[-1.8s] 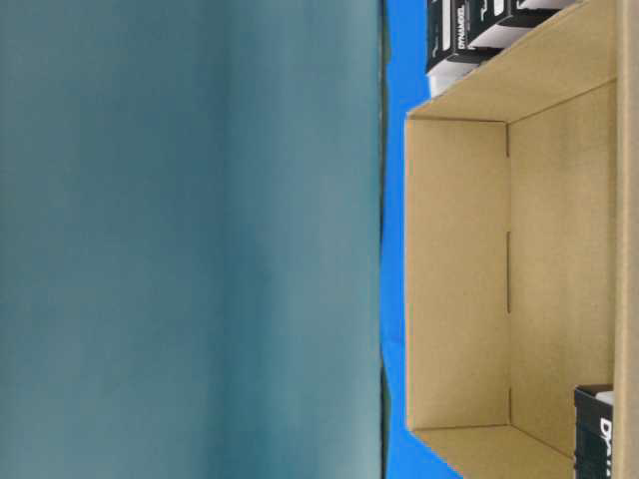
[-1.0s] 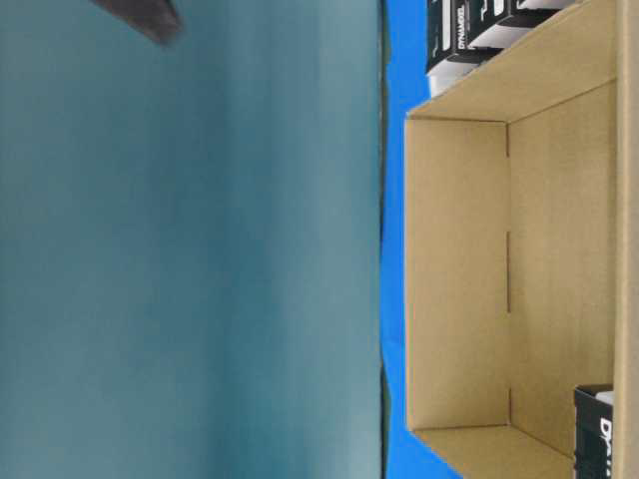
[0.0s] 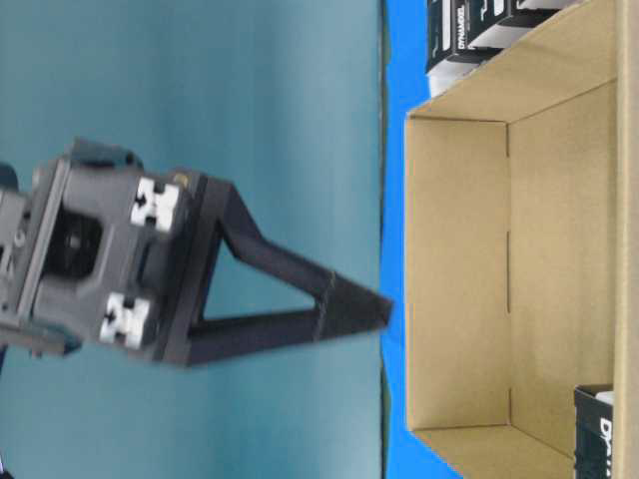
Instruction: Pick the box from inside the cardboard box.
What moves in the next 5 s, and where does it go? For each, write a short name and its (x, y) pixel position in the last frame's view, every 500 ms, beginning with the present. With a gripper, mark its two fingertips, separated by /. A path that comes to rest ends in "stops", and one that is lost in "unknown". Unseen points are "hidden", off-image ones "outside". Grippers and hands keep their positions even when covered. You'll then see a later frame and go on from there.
small black and white Dynamixel box: (619, 439) (619, 439) (619, 439) (617, 439) (608, 438) (599, 437) (583, 431) (575, 427) (575, 427) (575, 427) (471, 395)
black robot gripper: (390, 312)/(380, 307) (488, 384)/(451, 342) (553, 436)/(517, 389) (604, 477)/(568, 427) (599, 477)/(564, 428) (593, 477)/(561, 429) (567, 474)/(531, 423) (552, 463)/(510, 420) (555, 451)/(508, 421) (624, 459)/(579, 424) (521, 416)/(485, 390)

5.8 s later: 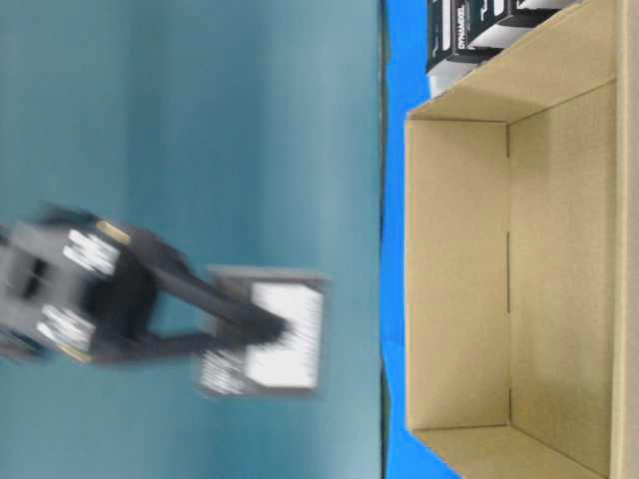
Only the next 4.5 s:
small black and white Dynamixel box: (265, 332) (153, 184) hidden hidden hidden hidden hidden hidden hidden hidden
black robot gripper: (288, 327)/(272, 319) (177, 183)/(168, 188) outside outside outside outside outside outside outside outside

